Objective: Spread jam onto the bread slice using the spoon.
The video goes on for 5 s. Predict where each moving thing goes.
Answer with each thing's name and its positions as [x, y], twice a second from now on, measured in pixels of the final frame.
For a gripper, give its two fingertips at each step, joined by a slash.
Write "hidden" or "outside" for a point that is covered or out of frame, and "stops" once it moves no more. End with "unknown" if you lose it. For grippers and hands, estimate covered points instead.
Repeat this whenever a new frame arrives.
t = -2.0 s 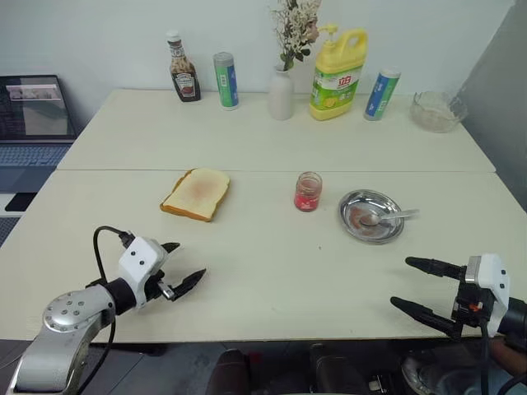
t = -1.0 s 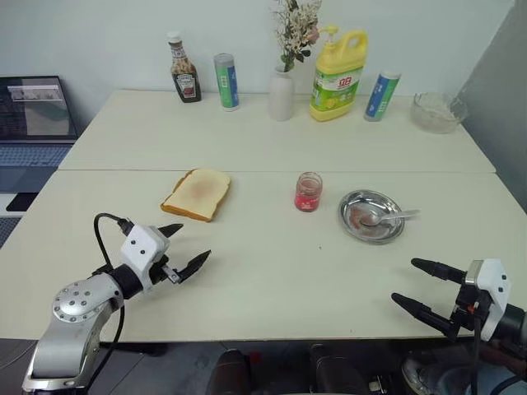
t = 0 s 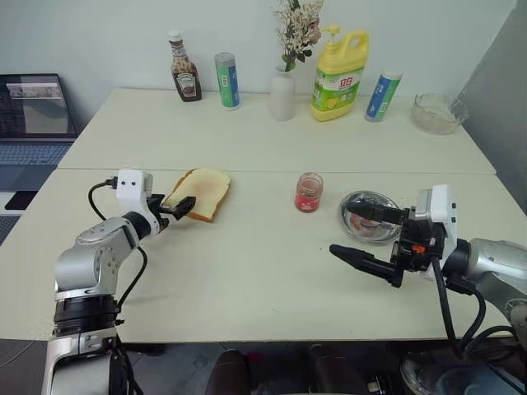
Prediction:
white bread slice: [199, 193] [204, 192] [223, 208] [252, 245] [260, 265] [259, 267] stops
left gripper: [166, 195]/[195, 197] [179, 200]/[188, 200] [203, 220]/[206, 219] [233, 260]/[235, 261] [231, 281]/[238, 289] [200, 269]/[220, 294] [240, 235]/[251, 272] [290, 211]/[293, 260] [291, 210]/[296, 260] [290, 211]/[294, 259] [284, 203]/[291, 249]
right gripper: [346, 206]/[329, 248] [342, 202]/[326, 243] [348, 209]/[332, 250] [358, 235]/[347, 278] [354, 257]/[350, 305] [349, 263]/[348, 313] [389, 241]/[376, 263] [440, 221]/[413, 210] [408, 198]/[403, 196] [407, 203]/[404, 200] [411, 198]/[409, 194]

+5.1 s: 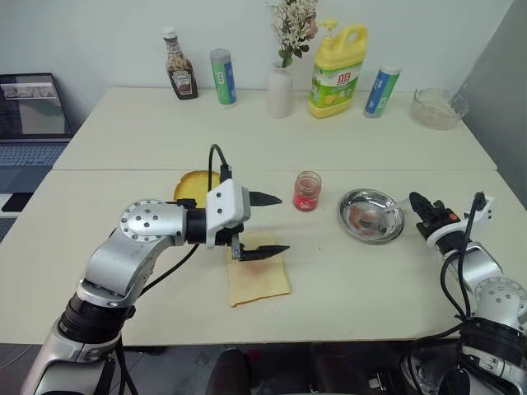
metal spoon: [388, 209] [361, 177] [329, 152] [321, 161] [314, 171] [313, 182] [311, 180] [312, 181] [312, 176] [320, 170] [324, 170]
left gripper: [282, 202]/[290, 247] [254, 200]/[268, 240] [238, 207]/[254, 244] [243, 206]/[258, 244] [247, 206]/[261, 245] [250, 210]/[263, 249] [250, 208]/[264, 248] [250, 208]/[263, 248] [252, 209]/[265, 249] [250, 207]/[263, 246] [249, 205]/[262, 243]
right gripper: [412, 197]/[410, 193] [381, 157]/[380, 153] [342, 126]/[340, 122] [323, 140]/[320, 140] [307, 154]/[304, 157] [307, 163]/[304, 166] [309, 163]/[307, 163] [312, 165]/[310, 163] [321, 157]/[319, 153] [337, 151]/[334, 146] [344, 151]/[343, 146]

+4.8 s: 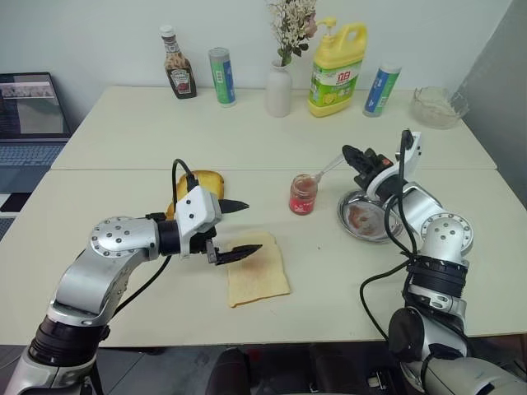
metal spoon: [324, 170] [324, 170] [306, 154] [260, 227] [247, 234] [246, 233] [255, 238] [263, 243] [260, 245] [262, 238] [254, 256]
left gripper: [249, 206]/[263, 244] [248, 203]/[262, 242] [216, 221]/[231, 261] [199, 259]/[213, 300] [203, 257]/[218, 297] [205, 250]/[221, 290] [205, 249]/[220, 290] [207, 251]/[221, 292] [210, 249]/[224, 291] [207, 250]/[220, 291] [205, 247]/[218, 287]
right gripper: [344, 151]/[343, 146] [344, 151]/[343, 146] [329, 128]/[328, 122] [261, 200]/[258, 201] [239, 211]/[236, 216] [239, 213]/[236, 219] [258, 214]/[256, 216] [276, 216]/[274, 212] [272, 219]/[270, 215] [274, 213]/[272, 209] [264, 230]/[263, 226]

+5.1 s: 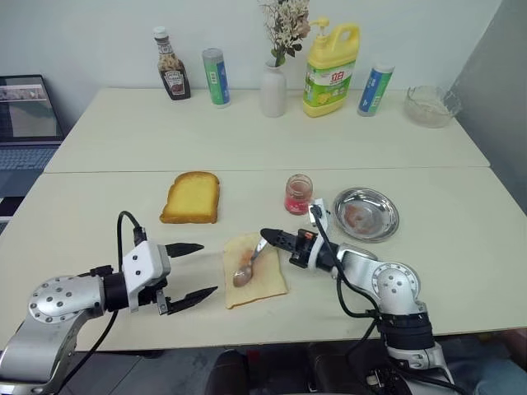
metal spoon: [252, 261] [263, 229] [264, 244] [266, 240] [265, 272] [268, 258] [306, 242] [363, 207] [395, 214] [396, 206] [391, 210]
left gripper: [204, 246]/[218, 286] [206, 247]/[219, 287] [207, 251]/[220, 291] [207, 250]/[220, 290] [207, 249]/[220, 290] [208, 251]/[221, 291] [227, 232]/[239, 274] [274, 208]/[283, 255] [316, 211]/[319, 259] [318, 202]/[325, 248] [309, 194]/[318, 239]
right gripper: [262, 235]/[260, 231] [275, 205]/[273, 201] [284, 231]/[282, 228] [287, 228]/[285, 224] [286, 253]/[285, 250] [287, 241]/[286, 238] [329, 230]/[327, 226] [390, 203]/[388, 199] [419, 209]/[417, 205] [424, 200]/[419, 196] [440, 194]/[418, 194]

